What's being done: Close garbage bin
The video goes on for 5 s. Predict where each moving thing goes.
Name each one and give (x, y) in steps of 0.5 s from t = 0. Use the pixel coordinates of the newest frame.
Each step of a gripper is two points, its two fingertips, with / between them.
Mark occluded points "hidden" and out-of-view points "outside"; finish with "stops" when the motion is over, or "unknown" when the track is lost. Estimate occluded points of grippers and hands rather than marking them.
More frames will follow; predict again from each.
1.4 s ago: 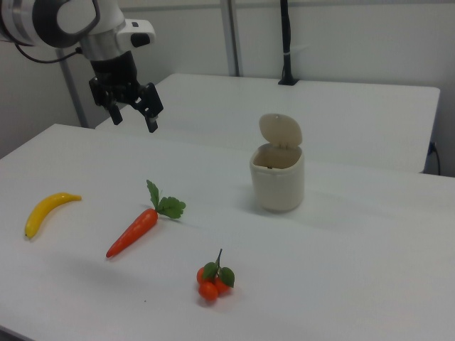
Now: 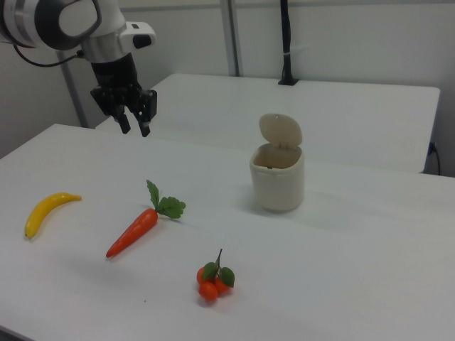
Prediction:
gripper: (148, 134)/(128, 131) (137, 133)/(136, 133) (144, 124)/(144, 124) (171, 113)/(171, 113) (200, 102)/(200, 102) (231, 87)/(231, 87) (254, 88)/(253, 88) (270, 99)/(270, 99) (276, 104)/(276, 104) (279, 109)/(279, 109) (285, 111)/(285, 111)

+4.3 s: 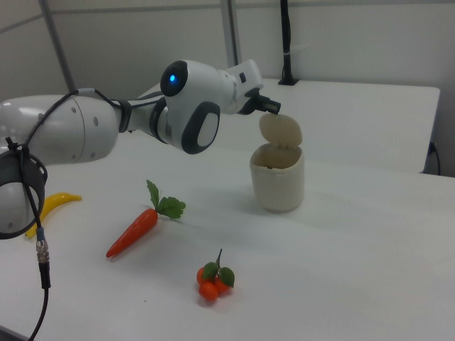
cream garbage bin lid: (281, 131) (280, 133) (279, 135) (278, 139) (278, 147) (277, 152) (277, 156) stops
gripper: (278, 108)/(278, 108) (284, 108)/(284, 108) (284, 115)/(284, 115) (284, 133)/(283, 133) (275, 147)/(275, 147) (268, 152)/(268, 152) (270, 159)/(270, 159) (270, 160)/(270, 160) (260, 148)/(260, 148) (217, 137)/(211, 135) (174, 130)/(146, 116)

